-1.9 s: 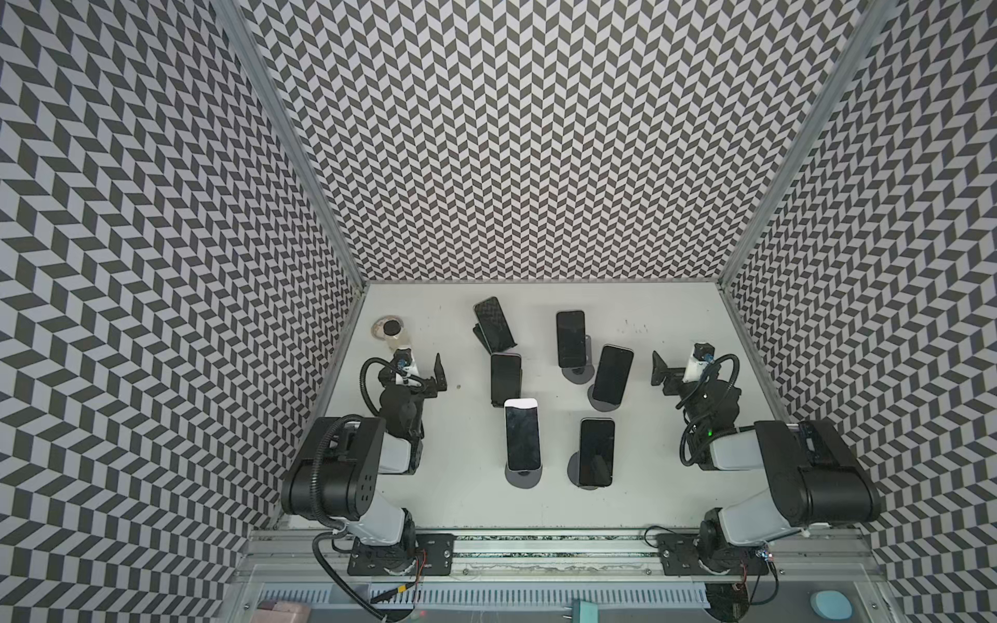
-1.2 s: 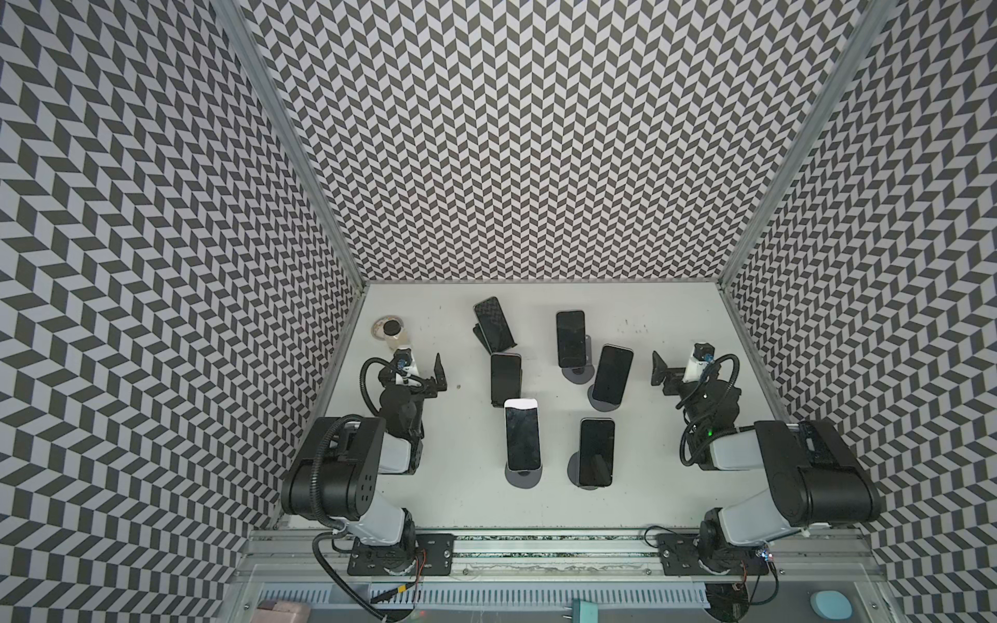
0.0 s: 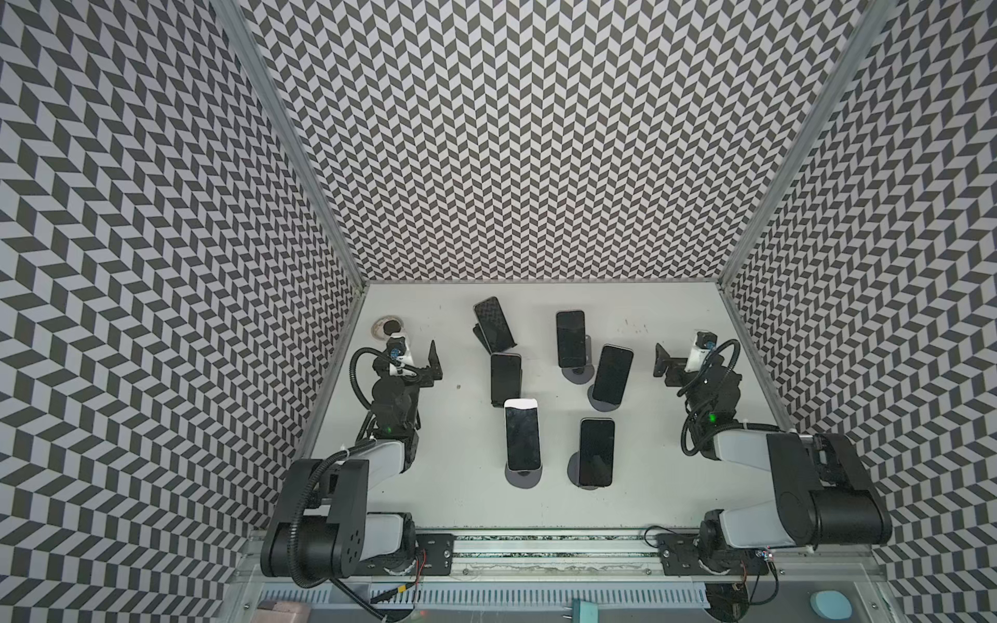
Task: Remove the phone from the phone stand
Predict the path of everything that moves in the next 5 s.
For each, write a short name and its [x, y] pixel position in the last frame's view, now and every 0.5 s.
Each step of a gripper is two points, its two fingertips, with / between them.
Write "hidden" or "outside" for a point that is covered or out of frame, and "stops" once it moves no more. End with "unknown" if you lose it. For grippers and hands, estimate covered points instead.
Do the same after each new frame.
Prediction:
left gripper: [386, 341]/[433, 340] [382, 300]/[433, 299] [393, 272]/[447, 275] [427, 271]/[481, 290] [449, 293]/[497, 322] [464, 329]/[500, 375] [466, 359]/[497, 411] [466, 366]/[495, 418] [466, 369]/[494, 419] [467, 373]/[495, 419] [472, 375]/[500, 418]
right gripper: [656, 343]/[701, 343] [669, 323]/[716, 327] [681, 303]/[729, 311] [685, 291]/[735, 299] [673, 310]/[717, 311] [653, 352]/[687, 349] [637, 385]/[670, 381] [624, 408]/[651, 403] [611, 429]/[632, 421] [597, 447]/[615, 437] [590, 456]/[610, 445]

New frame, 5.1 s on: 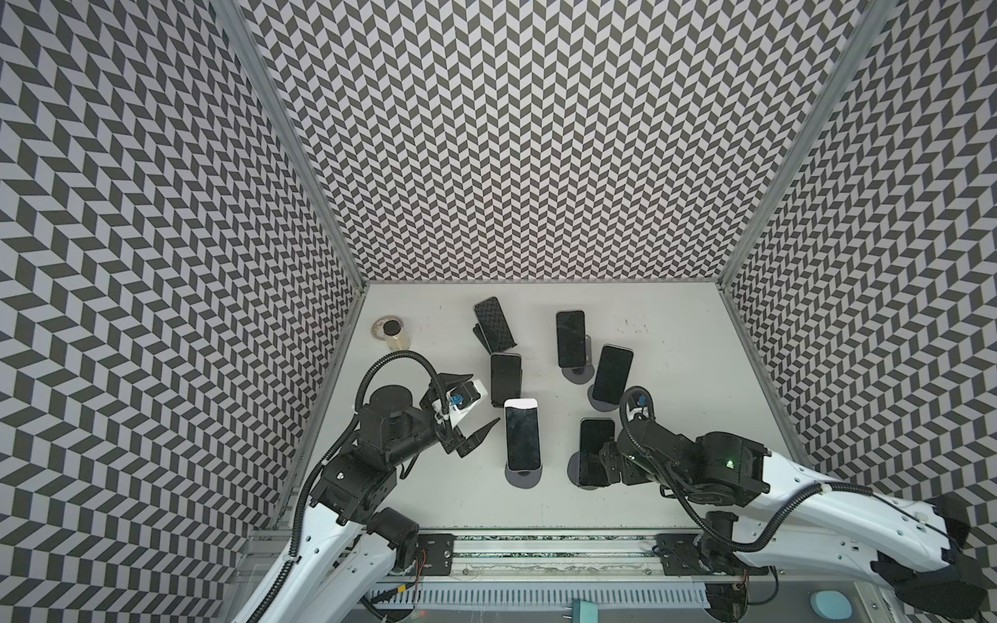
left gripper: [474, 375]/[502, 417] [489, 375]/[514, 416] [494, 375]/[520, 413] [498, 374]/[525, 411] [497, 376]/[525, 411] [495, 379]/[525, 414] [493, 381]/[524, 416] stops
right gripper: [589, 458]/[609, 447] [589, 445]/[612, 438] [590, 443]/[614, 436] [590, 441]/[615, 435] [587, 439]/[614, 435] [575, 443]/[615, 444] [574, 445]/[616, 447] stops

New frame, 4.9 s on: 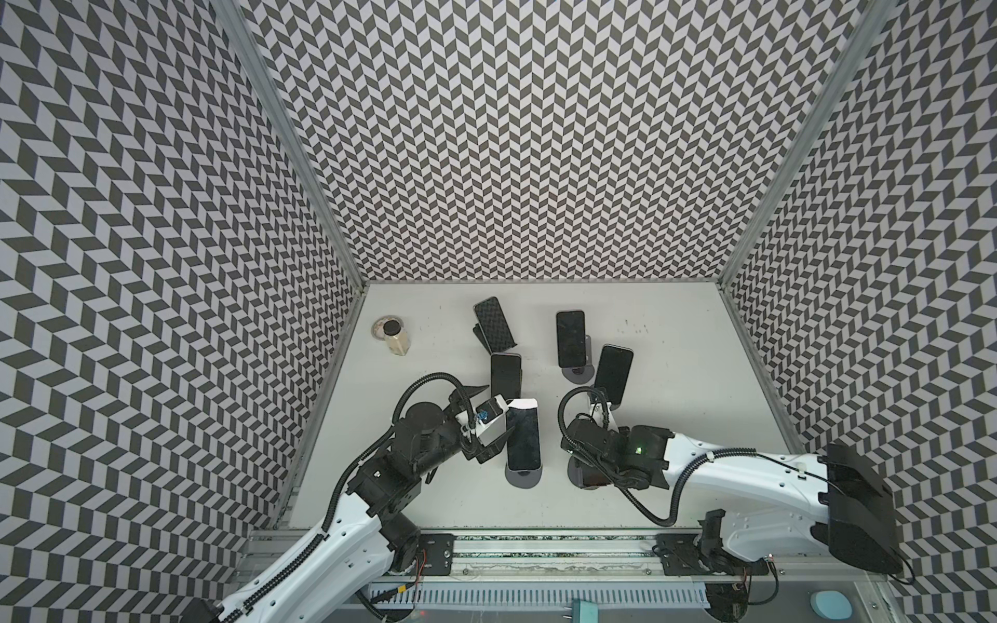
black smartphone: [597, 452] [595, 452] [593, 452] [594, 451] [596, 444] [609, 425] [631, 413] [646, 404] [658, 389] [671, 372] [676, 359]
left gripper: [489, 385]/[520, 424] [489, 380]/[520, 416] [486, 373]/[519, 409] [484, 370]/[519, 405] [488, 356]/[524, 393] [502, 343]/[539, 378] [556, 365]/[586, 403] [594, 364]/[622, 403] [610, 355]/[640, 397] [609, 346]/[642, 383] [609, 334]/[643, 363]
right gripper: [578, 452]/[614, 453] [578, 452]/[613, 453] [576, 451]/[610, 452] [576, 449]/[610, 449] [578, 442]/[612, 440] [592, 422]/[626, 420] [614, 410]/[648, 408] [628, 399]/[663, 399] [641, 383]/[675, 386] [655, 365]/[688, 369] [661, 351]/[693, 356]

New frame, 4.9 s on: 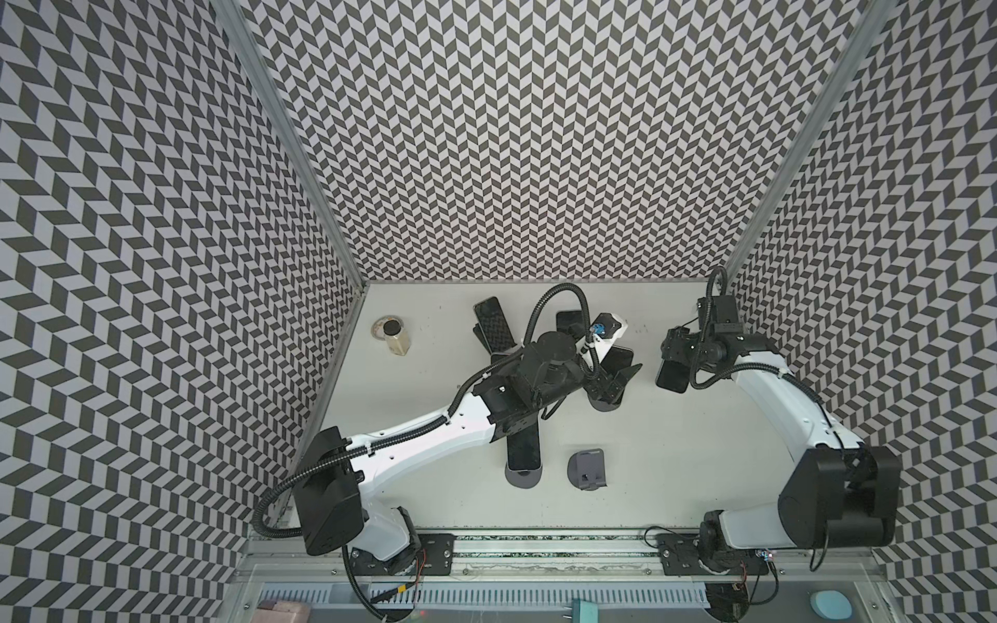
black smartphone: [678, 361] [667, 342] [660, 331] [656, 328] [651, 326] [641, 323] stops
left gripper: [609, 335]/[643, 364] [610, 327]/[641, 351] [608, 320]/[638, 339] [601, 317]/[631, 333] [593, 314]/[624, 328] [590, 313]/[621, 327] [588, 313]/[619, 327] [585, 315]/[616, 329] [580, 320]/[611, 333] stops
right gripper: [662, 354]/[695, 358] [653, 334]/[683, 339] [646, 323]/[676, 327] [642, 320]/[672, 325] [637, 318]/[666, 322] [627, 316]/[656, 319] stops

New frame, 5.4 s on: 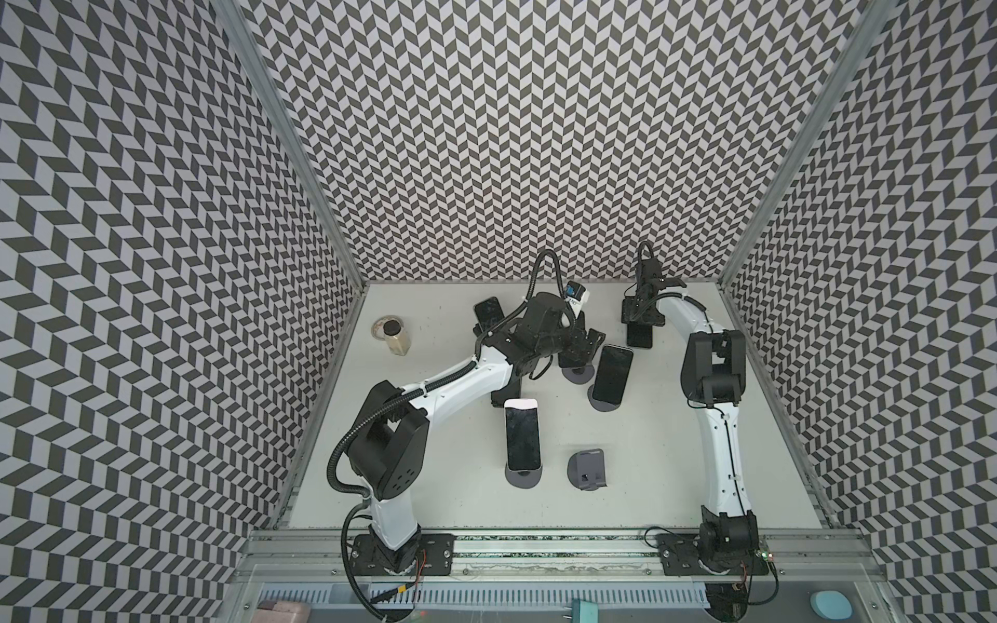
left gripper: [575, 321]/[606, 333] [576, 322]/[607, 334] [576, 322]/[608, 335] [576, 322]/[608, 335] [576, 321]/[608, 335] [575, 320]/[606, 334] [572, 308]/[605, 321] [570, 311]/[601, 323] [569, 315]/[596, 327] [567, 321]/[592, 332] [554, 341]/[579, 354]
right gripper: [623, 321]/[654, 322] [623, 322]/[654, 323] [623, 322]/[654, 324] [623, 322]/[654, 324] [622, 322]/[655, 324] [620, 322]/[657, 324] [621, 324]/[659, 327] [630, 318]/[665, 322] [640, 311]/[671, 316] [649, 306]/[677, 310] [628, 318]/[656, 321]

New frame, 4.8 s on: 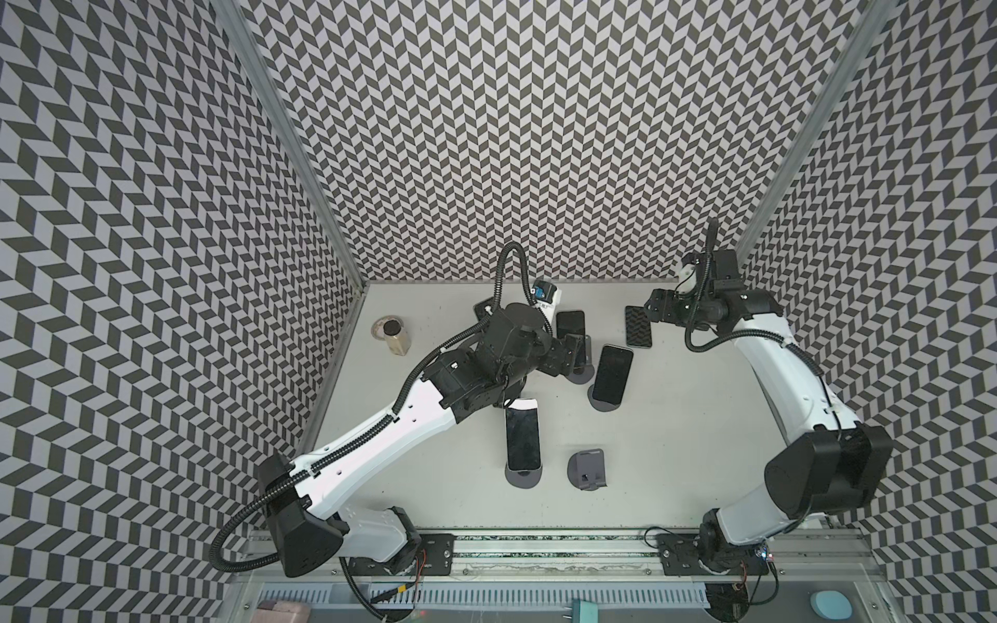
left gripper: [564, 333]/[589, 344] [544, 350]/[567, 364] [525, 374]/[548, 385] [511, 392]/[536, 400] [505, 407]/[531, 412] [507, 415]/[534, 421] [509, 422]/[537, 427] stops
right gripper: [642, 310]/[670, 315] [612, 327]/[640, 329] [580, 363]/[606, 363] [552, 387]/[577, 385] [538, 424]/[561, 418] [546, 434]/[569, 428] [547, 432]/[571, 427] [546, 422]/[571, 421] [559, 431]/[584, 431] [570, 458]/[601, 458] [569, 460]/[602, 461]

